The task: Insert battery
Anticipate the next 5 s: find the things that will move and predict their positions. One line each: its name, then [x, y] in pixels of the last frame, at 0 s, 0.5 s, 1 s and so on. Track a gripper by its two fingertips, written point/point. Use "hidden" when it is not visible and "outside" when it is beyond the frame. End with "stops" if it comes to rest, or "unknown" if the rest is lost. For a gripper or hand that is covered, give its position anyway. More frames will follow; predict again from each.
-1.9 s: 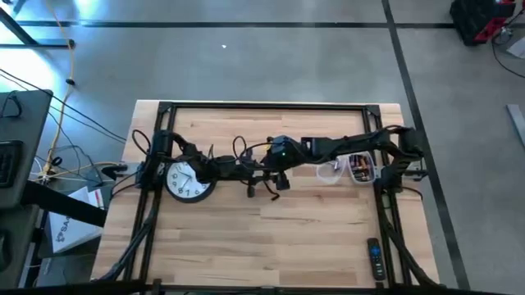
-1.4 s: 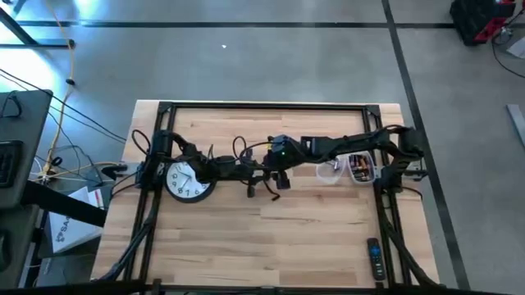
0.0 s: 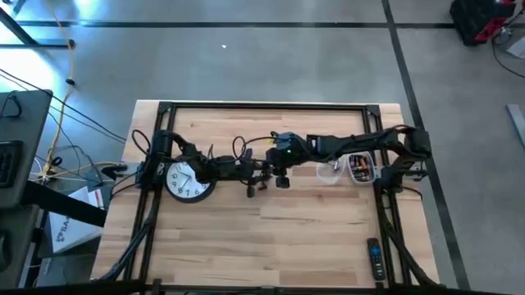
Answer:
black flashlight with wrist strap: [266, 173] [266, 173] [267, 173] [266, 175] [266, 180] [266, 185] [266, 189] [266, 192] stops
left gripper: [269, 179]/[269, 171] [269, 179]/[269, 171] [269, 179]/[269, 171] [269, 181]/[269, 173] [267, 186]/[269, 178] [266, 191]/[268, 183] [265, 194]/[268, 187] [265, 197]/[268, 190] stops
right gripper: [266, 171]/[263, 164] [266, 173]/[263, 165] [267, 174]/[263, 166] [266, 176]/[262, 168] [266, 180]/[262, 173] [265, 185]/[262, 177] [265, 189]/[262, 181] [266, 193]/[263, 185] stops

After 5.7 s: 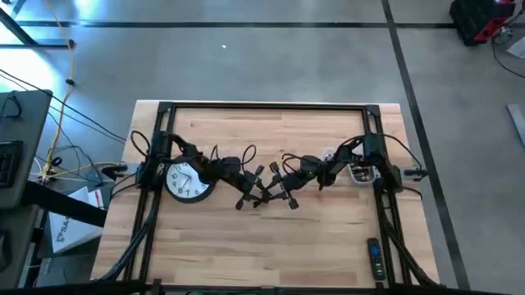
black flashlight with wrist strap: [266, 196] [266, 194] [267, 193] [267, 193] [267, 192] [266, 190] [264, 186] [262, 181] [262, 177] [260, 169] [259, 165]
left gripper: [265, 201]/[268, 194] [266, 200]/[269, 193] [267, 199]/[270, 191] [267, 198]/[270, 191] [267, 198]/[270, 191] [266, 196]/[270, 189] [264, 192]/[267, 184] [263, 187]/[265, 179] [264, 182]/[265, 175] [263, 175]/[264, 168] [262, 170]/[262, 162]
right gripper: [268, 199]/[263, 191] [268, 197]/[264, 189] [268, 195]/[264, 188] [268, 194]/[264, 188] [269, 194]/[265, 187] [268, 192]/[264, 185] [265, 186]/[261, 180] [263, 181]/[259, 174] [262, 176]/[258, 168] [260, 170]/[256, 163] [259, 166]/[255, 158]

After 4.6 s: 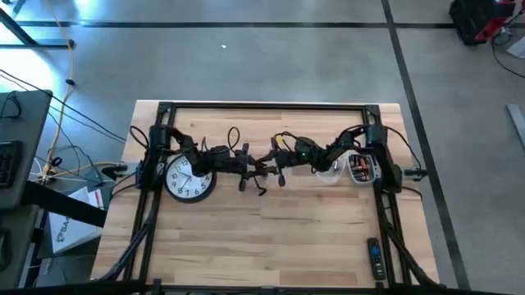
black flashlight with wrist strap: [260, 168] [258, 164] [258, 161] [257, 157] [256, 153] [256, 151] [258, 154] [263, 164] [262, 181] [260, 196] [258, 200]
left gripper: [263, 174]/[264, 166] [262, 169]/[262, 161] [261, 165]/[260, 158] [261, 161]/[259, 155] [260, 155]/[257, 150] [259, 152]/[255, 147] [261, 156]/[258, 151] [266, 166]/[263, 161] [263, 184]/[264, 178] [260, 199]/[263, 193] [258, 203]/[262, 197]
right gripper: [260, 169]/[256, 161] [258, 165]/[254, 157] [258, 162]/[255, 154] [258, 157]/[255, 149] [259, 151]/[257, 143] [258, 148]/[259, 141] [258, 152]/[260, 144] [262, 162]/[259, 151] [267, 188]/[265, 174] [268, 205]/[265, 192] [263, 205]/[260, 197]

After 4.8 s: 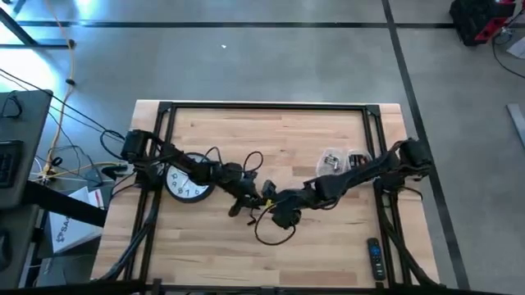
black flashlight with wrist strap: [258, 202] [258, 197] [258, 198] [258, 198] [259, 197] [260, 195] [260, 194] stops
left gripper: [258, 205]/[262, 199] [258, 201]/[262, 195] [258, 201]/[262, 196] [258, 202]/[262, 196] [259, 200]/[262, 194] [260, 198]/[263, 192] [260, 197]/[263, 192] [260, 197]/[262, 191] stops
right gripper: [264, 207]/[260, 199] [262, 202]/[259, 194] [262, 201]/[259, 194] [262, 201]/[258, 194] [262, 199]/[259, 192] [262, 197]/[259, 191] [262, 196]/[259, 190] [263, 195]/[258, 190] stops

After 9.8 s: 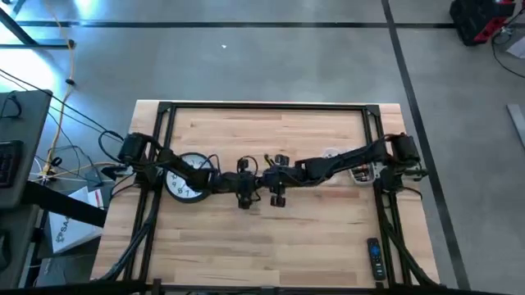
black flashlight with wrist strap: [259, 183] [257, 181] [254, 179] [255, 183] [257, 189] [258, 195] [258, 195] [258, 195] [258, 194] [258, 187] [257, 179]
left gripper: [262, 186]/[262, 179] [259, 184]/[258, 178] [257, 182]/[253, 176] [257, 186]/[255, 180] [258, 192]/[258, 186] [259, 198]/[262, 192] [259, 198]/[262, 192] [259, 198]/[262, 192] [259, 197]/[262, 190] [261, 191]/[261, 184] [260, 181]/[258, 175]
right gripper: [260, 185]/[261, 178] [257, 182]/[259, 175] [254, 179]/[257, 173] [256, 184]/[258, 178] [260, 191]/[259, 185] [263, 198]/[260, 192] [263, 197]/[259, 192] [263, 197]/[258, 192] [263, 196]/[259, 190] [260, 190]/[260, 183] [257, 181]/[260, 175]

